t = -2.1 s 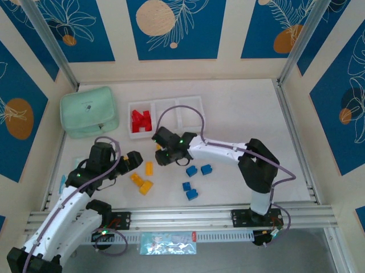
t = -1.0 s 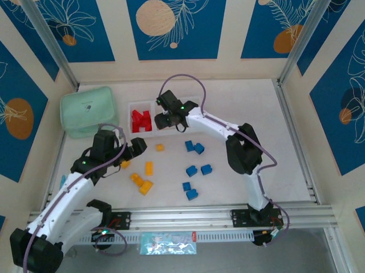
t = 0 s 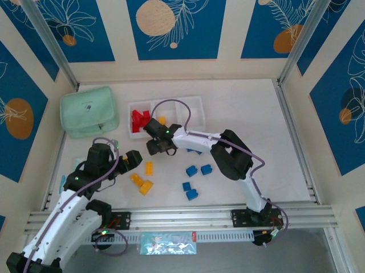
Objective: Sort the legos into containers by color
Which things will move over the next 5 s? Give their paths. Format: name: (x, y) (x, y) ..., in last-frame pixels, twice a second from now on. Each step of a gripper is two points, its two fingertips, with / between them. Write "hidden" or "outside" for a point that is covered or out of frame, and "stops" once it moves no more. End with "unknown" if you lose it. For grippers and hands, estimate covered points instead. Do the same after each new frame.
robot's left gripper: (124, 165)/(139, 157) (123, 165)/(139, 156) (123, 166)/(139, 157) (125, 161)/(141, 152) (131, 150)/(147, 141) (133, 147)/(148, 139) (126, 155)/(142, 147) (120, 164)/(136, 156) (117, 167)/(133, 159) stops
robot's right gripper: (154, 148)/(165, 144) (157, 147)/(164, 144) (157, 146)/(162, 143) (157, 132)/(163, 129) (164, 109)/(170, 107) (162, 112)/(171, 109) (156, 133)/(168, 128) (145, 161)/(159, 154) (142, 169)/(156, 161) (149, 168)/(160, 161) (152, 167)/(158, 163)

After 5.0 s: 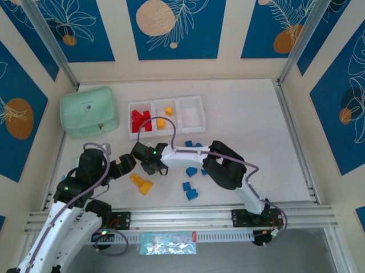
robot's left gripper: (117, 168)/(133, 160) (118, 167)/(135, 158) (126, 159)/(142, 150) (128, 151)/(144, 143) (124, 154)/(141, 146) (118, 166)/(134, 157) (113, 173)/(130, 163) (110, 175)/(127, 165) (109, 175)/(126, 165) (109, 175)/(126, 164) (114, 168)/(131, 158)
robot's right gripper: (152, 167)/(158, 163) (157, 154)/(162, 151) (166, 117)/(171, 115) (163, 111)/(171, 108) (160, 132)/(170, 127) (156, 173)/(167, 165) (144, 190)/(155, 177) (141, 195)/(153, 178) (143, 191)/(152, 178) (147, 184)/(154, 175) (159, 149)/(168, 143)

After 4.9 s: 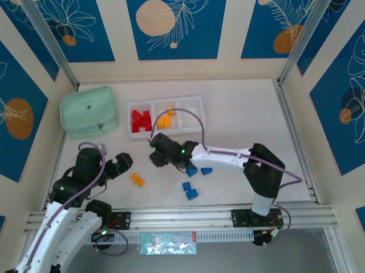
long yellow lego brick: (137, 180) (137, 180) (137, 180) (137, 180) (137, 180) hidden hidden (137, 177) (142, 162) hidden hidden
robot's left gripper: (113, 170)/(129, 159) (123, 157)/(138, 147) (126, 151)/(142, 142) (122, 153)/(138, 144) (113, 165)/(130, 155) (107, 174)/(123, 163) (106, 175)/(122, 163) (106, 175)/(121, 163) (106, 173)/(122, 162) (114, 160)/(131, 151) (119, 152)/(136, 143)
robot's right gripper: (156, 156)/(165, 149) (163, 117)/(173, 113) (159, 113)/(172, 108) (155, 128)/(169, 120) (144, 168)/(158, 157) (137, 182)/(150, 170) (136, 184)/(146, 174) (139, 181)/(144, 175) (144, 171)/(148, 166) (162, 129)/(167, 126) (159, 111)/(167, 108)

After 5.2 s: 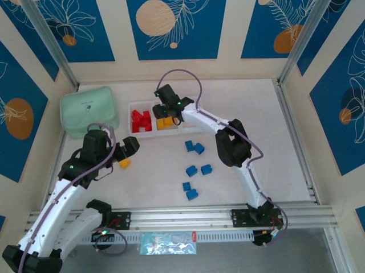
yellow lego brick: (125, 163) (125, 163) (125, 163) hidden hidden hidden hidden hidden hidden (168, 115) (168, 115)
robot's left gripper: (119, 152)/(136, 143) (118, 157)/(136, 148) (114, 163)/(132, 153) (116, 170)/(134, 160) (120, 168)/(136, 160) (122, 165)/(134, 160) (125, 164)/(133, 160) (143, 134)/(151, 132) (164, 111)/(173, 111) (161, 108)/(174, 108) (157, 107)/(177, 107)
robot's right gripper: (159, 111)/(168, 107) (161, 125)/(176, 118) (165, 156)/(181, 146) (158, 177)/(168, 161) (157, 178)/(167, 160) (158, 176)/(167, 158) (160, 169)/(171, 153) (175, 153)/(190, 140) (188, 145)/(205, 138) (192, 144)/(209, 138) (195, 144)/(212, 139)

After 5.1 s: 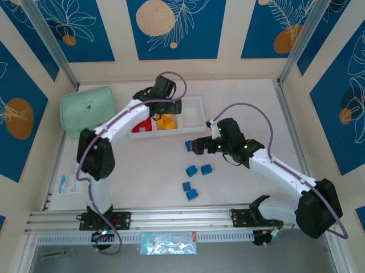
blue lego brick: (206, 169) (206, 169) (206, 169) (206, 169) (206, 169) hidden hidden hidden hidden (189, 109) (189, 109)
robot's left gripper: (157, 107)/(176, 107) (156, 136)/(176, 137) (162, 157)/(181, 158) (161, 161)/(180, 159) (160, 160)/(179, 158) (159, 159)/(178, 158) (157, 147)/(177, 146) (150, 141)/(169, 139) (151, 141)/(170, 138) (152, 144)/(171, 142) (159, 150)/(177, 149)
robot's right gripper: (194, 144)/(212, 139) (201, 148)/(219, 147) (200, 164)/(217, 162) (202, 170)/(216, 168) (203, 169)/(214, 167) (205, 166)/(213, 164) (198, 135)/(206, 133) (190, 111)/(198, 109) (191, 108)/(202, 106) (197, 129)/(211, 127) (198, 146)/(214, 144)

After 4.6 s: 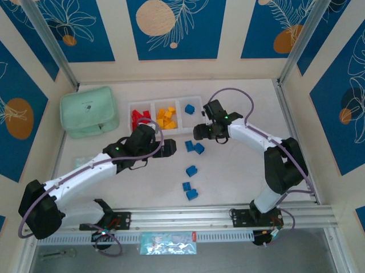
blue lego brick: (199, 148) (199, 148) (199, 148) hidden hidden hidden hidden hidden (190, 118) hidden (190, 118)
robot's left gripper: (154, 147)/(173, 146) (159, 151)/(178, 149) (160, 152)/(179, 150) (160, 152)/(178, 150) (158, 151)/(177, 149) (153, 145)/(172, 144) (149, 142)/(168, 138) (149, 142)/(168, 138) (150, 146)/(169, 143) (154, 155)/(172, 152) (154, 155)/(172, 152)
robot's right gripper: (198, 135)/(213, 134) (198, 146)/(213, 145) (196, 150)/(208, 148) (196, 149)/(203, 147) (198, 146)/(203, 145) (191, 122)/(197, 121) (188, 115)/(194, 114) (187, 114)/(196, 113) (188, 125)/(198, 123) (185, 142)/(197, 139) (186, 146)/(196, 143)

